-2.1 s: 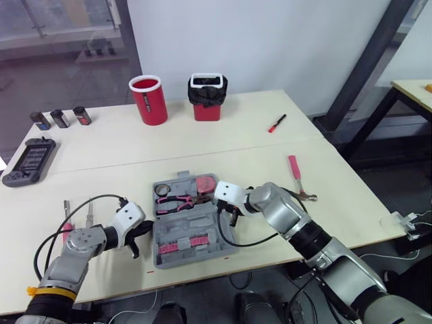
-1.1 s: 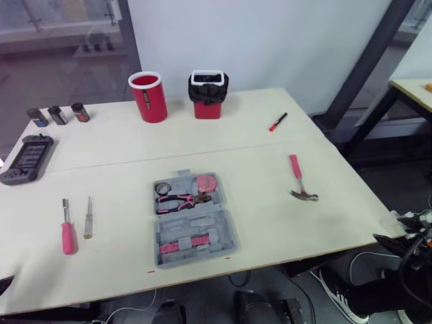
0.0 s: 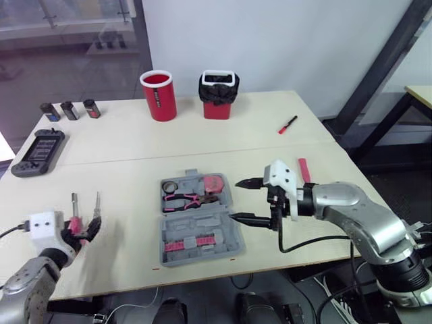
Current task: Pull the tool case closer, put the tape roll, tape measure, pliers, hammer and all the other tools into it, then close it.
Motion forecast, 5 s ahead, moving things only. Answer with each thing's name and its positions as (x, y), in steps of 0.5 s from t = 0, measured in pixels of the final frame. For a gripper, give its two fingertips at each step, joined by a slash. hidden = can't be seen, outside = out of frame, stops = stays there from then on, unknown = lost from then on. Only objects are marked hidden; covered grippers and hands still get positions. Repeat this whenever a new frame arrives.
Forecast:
clear-handled tester screwdriver: (97, 213) (95, 214) (97, 213) (99, 212) (100, 210) (110, 191) (140, 225) (175, 219) (181, 219) (187, 217) (189, 217)
left gripper: (73, 221)/(101, 217) (80, 208)/(107, 205) (86, 211)/(108, 210) (92, 215)/(109, 216) (98, 214)/(106, 215) (123, 184)/(124, 187) (160, 225)/(162, 229) (175, 218)/(176, 222) (183, 217)/(184, 222) (187, 216)/(188, 220) (189, 215)/(190, 220)
right gripper: (235, 185)/(228, 215) (235, 186)/(229, 216) (238, 186)/(230, 215) (240, 185)/(231, 214) (241, 186)/(232, 215) (244, 187)/(232, 215) (246, 189)/(236, 218) (244, 190)/(234, 219) stops

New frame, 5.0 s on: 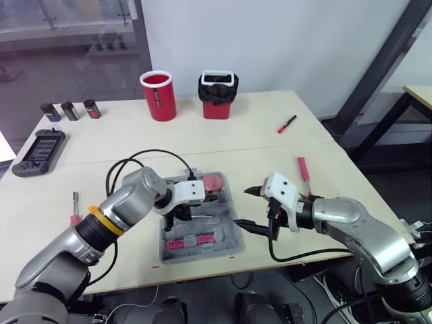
left gripper: (189, 215)/(190, 219) (190, 211)/(191, 222) (190, 206)/(192, 229) (181, 209)/(183, 230) (185, 214)/(189, 236) (188, 217)/(190, 223) (189, 217)/(190, 221) (189, 217)/(190, 220) (189, 215)/(190, 219) (190, 211)/(191, 215) (188, 212)/(189, 215)

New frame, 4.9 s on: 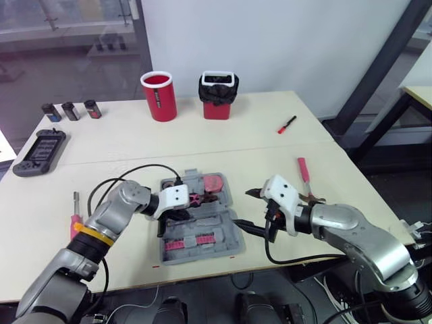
pink-handled hammer: (307, 182) (306, 181) (306, 181) (306, 181) (305, 181) (305, 181) (305, 181) (299, 181) (270, 183) (241, 186) (214, 201)
pink-handled bit screwdriver: (76, 220) (75, 221) (74, 222) (74, 222) (74, 223) (73, 224) (72, 224) (72, 225) (71, 226) stops
left gripper: (189, 215)/(190, 218) (186, 202)/(187, 205) (145, 208)/(152, 213) (46, 242)/(68, 253) (42, 250)/(69, 264) (103, 241)/(126, 256) (151, 231)/(171, 250) (171, 221)/(192, 248) (159, 220)/(177, 247) (147, 219)/(163, 247) (131, 227)/(141, 259)
right gripper: (245, 192)/(232, 220) (250, 191)/(236, 218) (281, 194)/(265, 219) (352, 204)/(329, 223) (361, 202)/(338, 217) (328, 193)/(309, 204) (311, 187)/(295, 194) (310, 188)/(295, 191) (283, 189)/(273, 192) (256, 189)/(251, 193) (232, 199)/(232, 204)

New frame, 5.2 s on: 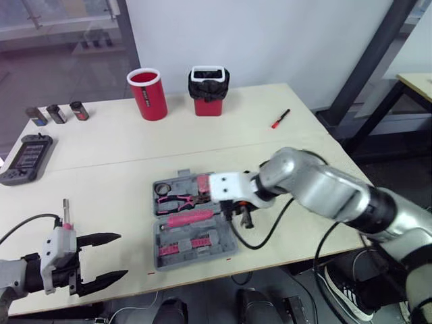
pink-handled hammer: (205, 216) (198, 227) (194, 225) (193, 230) (193, 231) (195, 229) (191, 231) (190, 232) stops
right gripper: (225, 209)/(225, 215) (215, 218)/(217, 224) (210, 217)/(211, 223) (208, 222)/(209, 229) (209, 224)/(210, 230) (210, 223)/(212, 229) (205, 221)/(206, 229) (193, 217)/(193, 224) (181, 219)/(181, 223) (180, 227)/(180, 230) (183, 232)/(183, 236)

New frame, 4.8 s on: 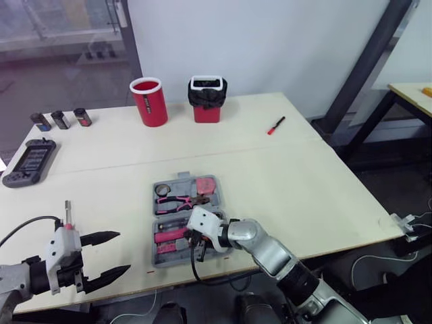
left gripper: (121, 234)/(131, 265) (120, 233)/(130, 265) (120, 233)/(129, 265) (119, 234)/(129, 266) (119, 234)/(129, 266) (118, 234)/(129, 265) (104, 234)/(117, 263) (44, 242)/(64, 263) (9, 249)/(34, 262) (37, 232)/(67, 231) (48, 225)/(76, 221)
right gripper: (184, 232)/(184, 236) (183, 232)/(183, 236) (184, 230)/(184, 233) (185, 227)/(185, 230) (186, 228)/(186, 231) (187, 231)/(187, 235) (219, 222)/(216, 228) (341, 216)/(325, 232) (362, 215)/(340, 233) (288, 193)/(274, 218) (236, 190)/(228, 222)

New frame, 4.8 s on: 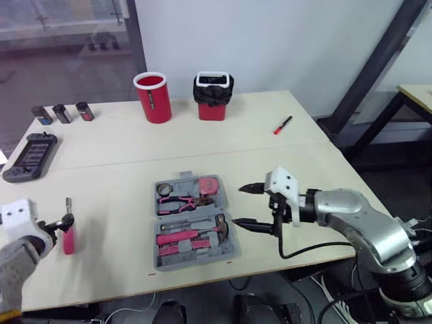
clear-handled tester screwdriver: (185, 224) (186, 223) (186, 223) (186, 223) (186, 223) (186, 222) (186, 221) (187, 221) (187, 221) (189, 220) (192, 219)
pink-handled bit screwdriver: (69, 227) (70, 226) (69, 226) (69, 205) (149, 232) (170, 244) (186, 250) (192, 249) (194, 249) (196, 249) (199, 249)
left gripper: (42, 226)/(72, 220) (57, 224)/(84, 223) (66, 228)/(74, 228) (66, 210)/(74, 211) (148, 230)/(151, 236) (167, 242)/(169, 247) (183, 248)/(184, 254) (189, 247)/(190, 254) (191, 247)/(192, 253) stops
right gripper: (238, 189)/(231, 221) (232, 192)/(225, 223) (233, 192)/(225, 223) (235, 193)/(227, 224) (257, 192)/(246, 219) (253, 196)/(245, 226) (250, 200)/(244, 232) (248, 201)/(244, 234) stops

